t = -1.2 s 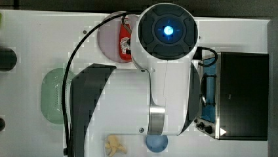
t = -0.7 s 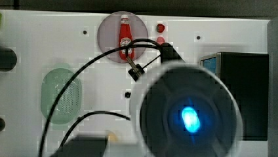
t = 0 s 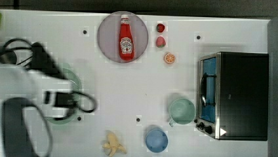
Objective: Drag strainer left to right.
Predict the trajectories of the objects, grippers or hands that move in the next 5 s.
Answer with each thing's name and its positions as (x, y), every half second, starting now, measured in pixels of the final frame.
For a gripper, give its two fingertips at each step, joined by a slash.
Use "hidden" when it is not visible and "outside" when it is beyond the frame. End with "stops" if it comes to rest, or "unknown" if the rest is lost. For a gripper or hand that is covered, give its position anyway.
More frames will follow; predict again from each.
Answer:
green oval strainer: (61, 96) (61, 96) (61, 96) (62, 96) (64, 95) (67, 94) (81, 94) (100, 93) (118, 92) (133, 93) (143, 94)
gripper: (68, 103)/(50, 77) (45, 113)/(38, 90) (46, 104)/(43, 83) (67, 102)/(68, 84) (75, 102)/(76, 85) (77, 100)/(78, 83) (95, 104)/(96, 87) (115, 98)/(116, 81) (132, 99)/(132, 82) (148, 99)/(148, 82) (156, 99)/(154, 82)

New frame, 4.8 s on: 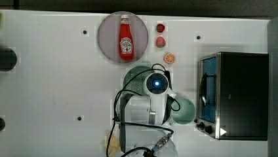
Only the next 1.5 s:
gripper: (154, 99)/(152, 82) (158, 101)/(156, 84) (147, 97)/(138, 79) (136, 106)/(116, 86)

